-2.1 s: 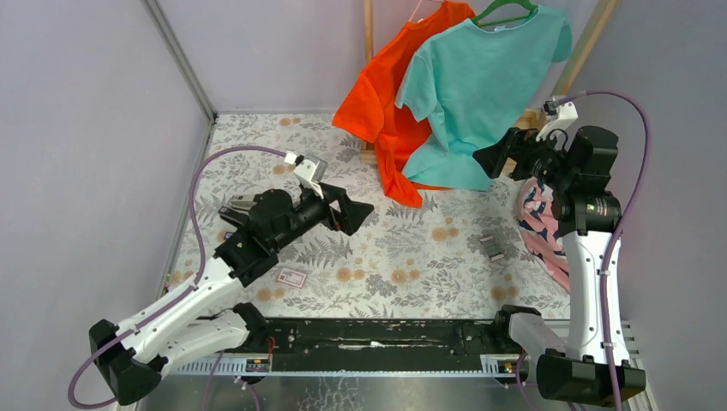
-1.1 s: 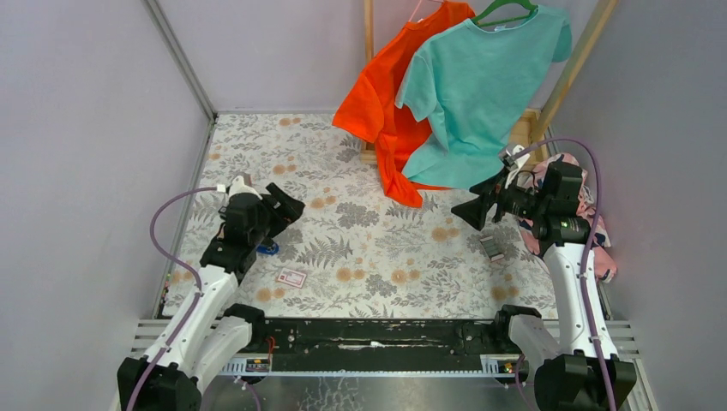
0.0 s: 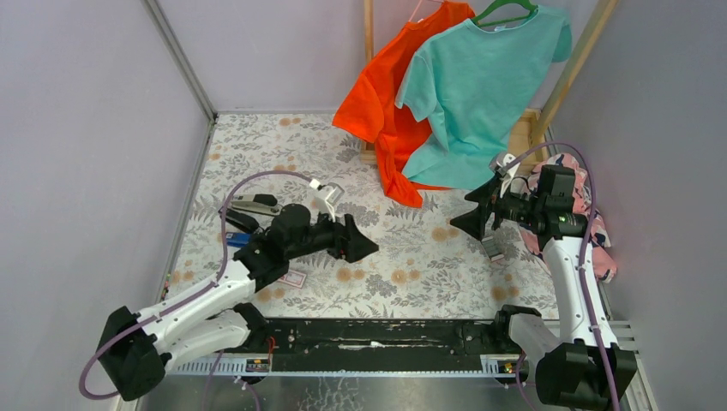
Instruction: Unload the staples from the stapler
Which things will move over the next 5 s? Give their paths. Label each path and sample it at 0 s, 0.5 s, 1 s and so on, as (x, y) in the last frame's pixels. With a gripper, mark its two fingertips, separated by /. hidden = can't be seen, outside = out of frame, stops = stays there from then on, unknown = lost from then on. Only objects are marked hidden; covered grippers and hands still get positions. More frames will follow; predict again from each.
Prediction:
beige and black stapler: (256, 205) (256, 205) (256, 205) (256, 205) (256, 205) (256, 205) (258, 204) (291, 213) (348, 231) (381, 232) (393, 232)
robot's left gripper: (361, 237)/(378, 245) (328, 214)/(350, 233) (291, 194)/(323, 200) (275, 198)/(292, 177) (261, 212)/(273, 190) (261, 205)/(270, 185) (265, 205)/(269, 197) (287, 204)/(292, 197) (348, 232)/(354, 225) (381, 236)/(389, 230) (390, 244)/(408, 233)
robot's right gripper: (451, 220)/(465, 197) (450, 232)/(460, 204) (449, 235)/(457, 206) (450, 227)/(459, 199) stops

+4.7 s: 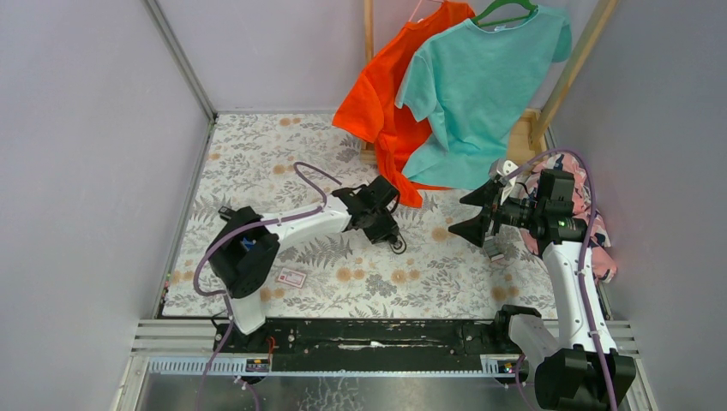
beige and black stapler: (392, 232) (394, 232) (393, 232) (393, 232) (393, 231) (392, 229) (396, 228) (416, 212) (423, 204) (431, 195) (433, 193)
robot's left gripper: (388, 239)/(396, 234) (390, 244)/(412, 231) (371, 233)/(393, 229) (343, 206)/(365, 209) (323, 223)/(345, 224) (321, 219)/(342, 221) (329, 225)/(347, 230) (348, 225)/(360, 233) (364, 217)/(371, 220) (384, 214)/(389, 216) (405, 211)/(410, 214)
robot's right gripper: (449, 227)/(460, 200) (449, 226)/(460, 200) (445, 226)/(456, 201) (397, 239)/(408, 215) (383, 237)/(404, 224) (392, 233)/(400, 228) (395, 236)/(402, 231) (428, 213)/(433, 210) (434, 205)/(436, 204) (441, 196)/(442, 197) (442, 194)/(443, 194)

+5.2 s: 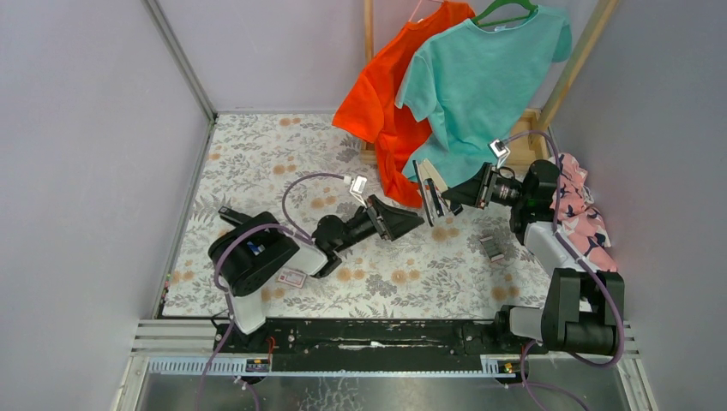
beige and black stapler: (433, 193) (433, 192) (433, 191) (425, 214) (418, 230) (418, 214) (420, 200) (433, 194) (463, 195) (470, 201) (476, 208)
robot's left gripper: (416, 212)/(422, 215) (430, 206)/(435, 210) (432, 207)/(434, 208) (398, 223)/(403, 232) (387, 237)/(392, 248) (398, 232)/(404, 242) (422, 215)/(427, 224) (378, 218)/(388, 233) (343, 211)/(358, 220) (340, 219)/(355, 224) (338, 221)/(353, 225)
robot's right gripper: (442, 193)/(443, 193) (443, 194)/(443, 193) (443, 195)/(443, 194) (439, 214)/(439, 206) (449, 244)/(449, 235) (440, 231)/(441, 222) (428, 211)/(430, 205) (443, 199)/(446, 194) (471, 200)/(478, 194) (483, 208)/(490, 203) (479, 207)/(495, 193)

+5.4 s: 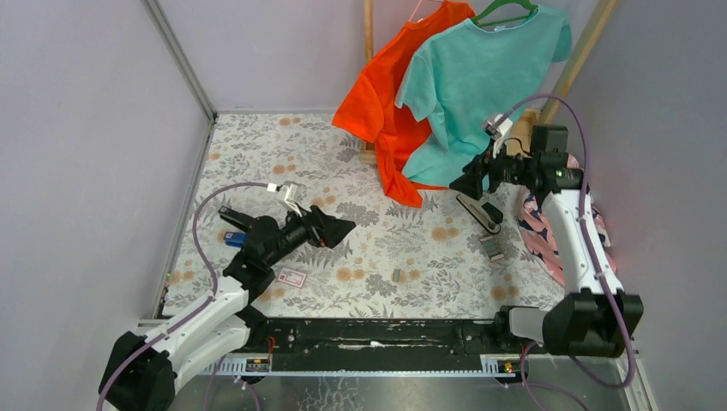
blue stapler: (251, 242) hidden hidden hidden hidden (251, 242) (266, 235) (285, 226) (309, 215) (359, 202) (398, 195)
robot's left gripper: (337, 218)/(356, 223) (308, 225)/(332, 216) (284, 238)/(305, 217) (262, 242)/(280, 215) (255, 250)/(271, 223) (257, 249)/(266, 233) (261, 248)/(265, 240) (267, 245)/(270, 237) (310, 227)/(314, 220) (376, 209)/(379, 209) (412, 198)/(412, 203)
robot's right gripper: (450, 185)/(462, 170) (441, 204)/(448, 191) (443, 207)/(451, 193) (443, 207)/(452, 192) (443, 207)/(452, 192) (443, 207)/(452, 193) (444, 207)/(453, 192) (444, 207)/(453, 192) (443, 207)/(451, 192) (437, 204)/(441, 195) (427, 211)/(427, 194)

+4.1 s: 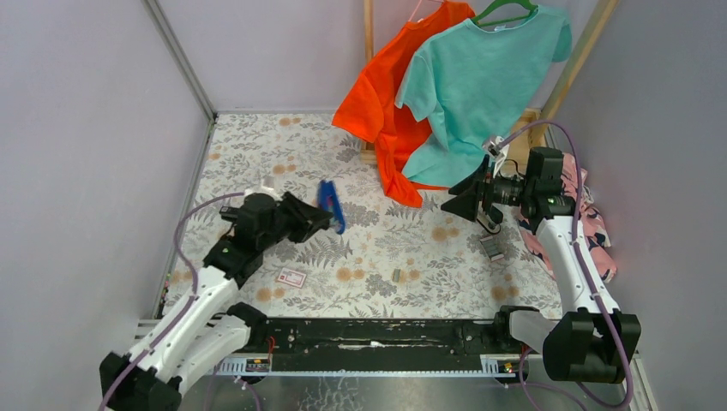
blue stapler: (331, 207) (369, 200) (408, 193) (425, 187) (420, 185) (422, 190) (421, 198) (410, 221) (412, 210) (412, 203) (410, 201)
robot's left gripper: (330, 221)/(334, 216) (387, 204)/(389, 205) (414, 200)/(414, 205) (411, 198)/(412, 203) (407, 194)/(408, 200) (414, 203)/(414, 209) (404, 203)/(405, 210) (383, 231)/(385, 238) (376, 229)/(378, 235) (394, 213)/(396, 215) (400, 211)/(402, 213)
robot's right gripper: (442, 206)/(449, 191) (436, 201)/(439, 193) (426, 213)/(426, 194) (427, 200)/(432, 182) (429, 217)/(429, 195) (419, 212)/(418, 197) (417, 213)/(417, 203) (432, 235)/(434, 224) (439, 226)/(441, 215) (421, 219)/(423, 213) (418, 218)/(421, 213)

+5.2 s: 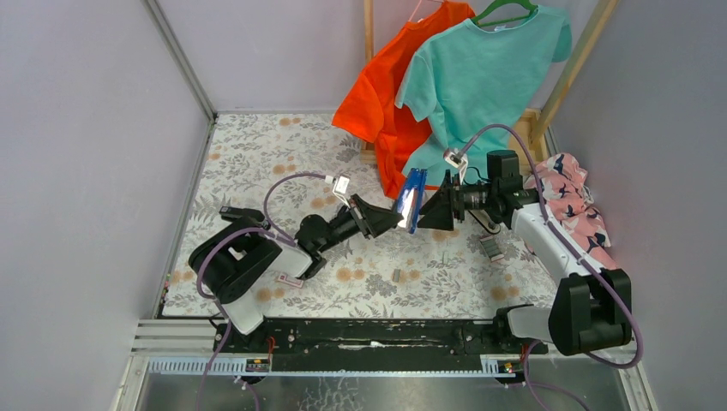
blue stapler: (410, 201) (400, 200) (377, 198) (341, 196) (327, 188) (322, 178) stops
robot's left gripper: (401, 210)/(403, 212) (392, 212)/(394, 214) (370, 210)/(374, 211) (333, 209)/(339, 207) (318, 191)/(325, 189) (316, 180)/(324, 178) (307, 171)/(327, 166) (306, 197)/(323, 191) (268, 220)/(288, 196) (247, 229)/(258, 204) (249, 221)/(257, 203)
robot's right gripper: (417, 224)/(419, 212) (423, 229)/(425, 210) (428, 228)/(432, 208) (430, 225)/(436, 206) (432, 225)/(438, 204) stops

